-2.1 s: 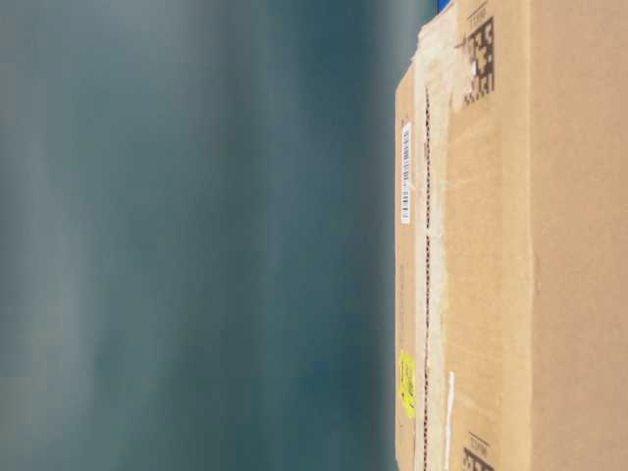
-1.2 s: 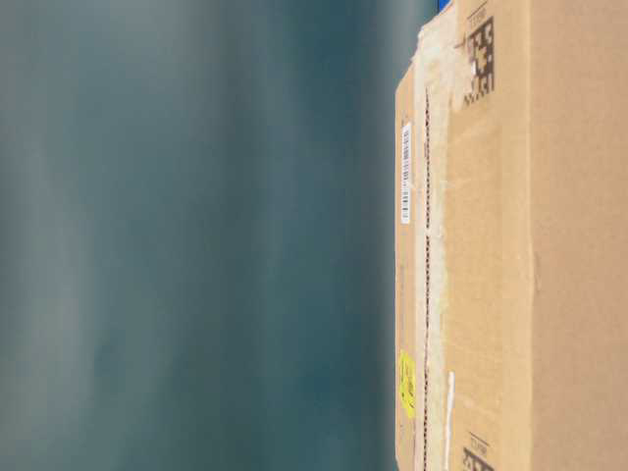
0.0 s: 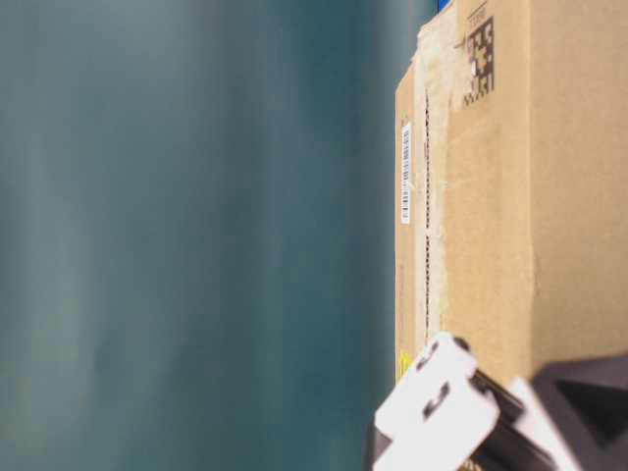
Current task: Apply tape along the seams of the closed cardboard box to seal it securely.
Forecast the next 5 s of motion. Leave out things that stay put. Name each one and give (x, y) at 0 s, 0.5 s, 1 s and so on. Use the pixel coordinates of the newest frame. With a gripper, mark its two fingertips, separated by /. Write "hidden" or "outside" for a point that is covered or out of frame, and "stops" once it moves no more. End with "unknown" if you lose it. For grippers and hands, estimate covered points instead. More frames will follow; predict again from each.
strip of brown tape: hidden hidden hidden (361, 157) (351, 202) (414, 238) (416, 247) (418, 256) (419, 260) (420, 262) (421, 266)
left gripper: outside outside outside (280, 213)/(299, 219) (286, 234)/(297, 240) (362, 287)/(372, 294) (377, 299)/(386, 306) (391, 310)/(400, 317) (395, 314)/(405, 322) (398, 316)/(408, 323) (385, 305)/(414, 329)
right gripper: outside outside outside outside outside outside outside (254, 157)/(242, 159) (310, 240)/(296, 240) (405, 267)/(385, 263) (426, 273)/(406, 269)

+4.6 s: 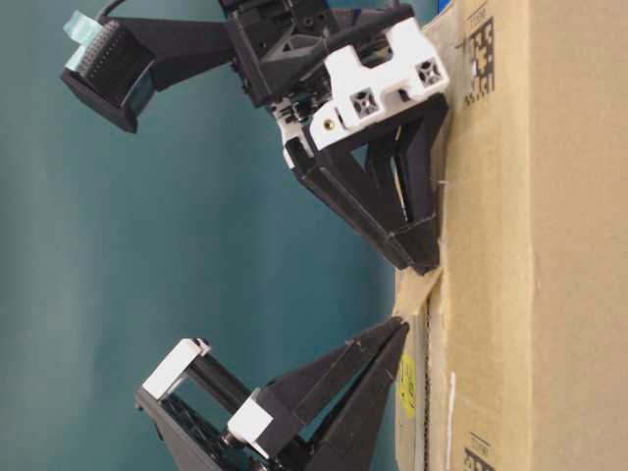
strip of brown tape: (420, 263) (421, 267) (422, 270) (424, 273) (425, 275) (426, 275) (424, 275) (423, 275) (424, 275) (428, 276) (431, 277)
left gripper: (398, 317)/(408, 324) (382, 302)/(415, 330) (365, 287)/(422, 337) (362, 283)/(426, 345) (369, 286)/(429, 353) (339, 293)/(397, 358) (362, 286)/(393, 320) (384, 275)/(398, 288) (407, 259)/(418, 268) (412, 275)/(425, 281) (414, 288)/(430, 294)
right gripper: (426, 273)/(405, 268) (425, 274)/(406, 269) (425, 274)/(406, 270) (426, 273)/(411, 269) (427, 270)/(419, 267) stops

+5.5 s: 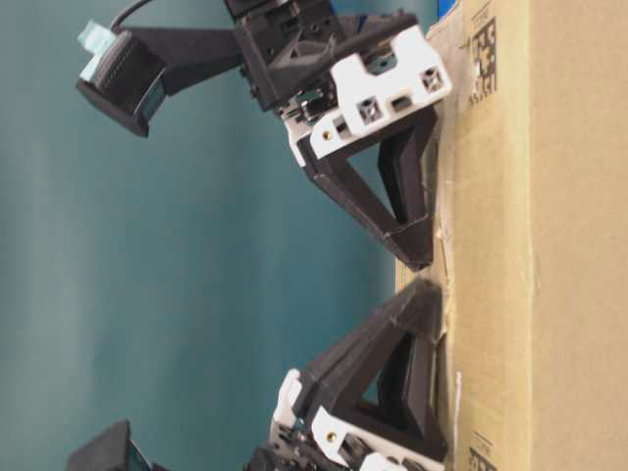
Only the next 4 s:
left gripper: (422, 278)/(437, 286) (427, 275)/(443, 284) (432, 273)/(449, 282) (435, 288)/(453, 297) (431, 336)/(447, 344) (340, 401)/(356, 408) outside outside outside
right gripper: (422, 270)/(413, 268) (426, 282)/(415, 280) (429, 295)/(417, 291) (439, 295)/(427, 292) (450, 261)/(441, 258) (358, 177)/(348, 175) (188, 34)/(178, 33) outside outside

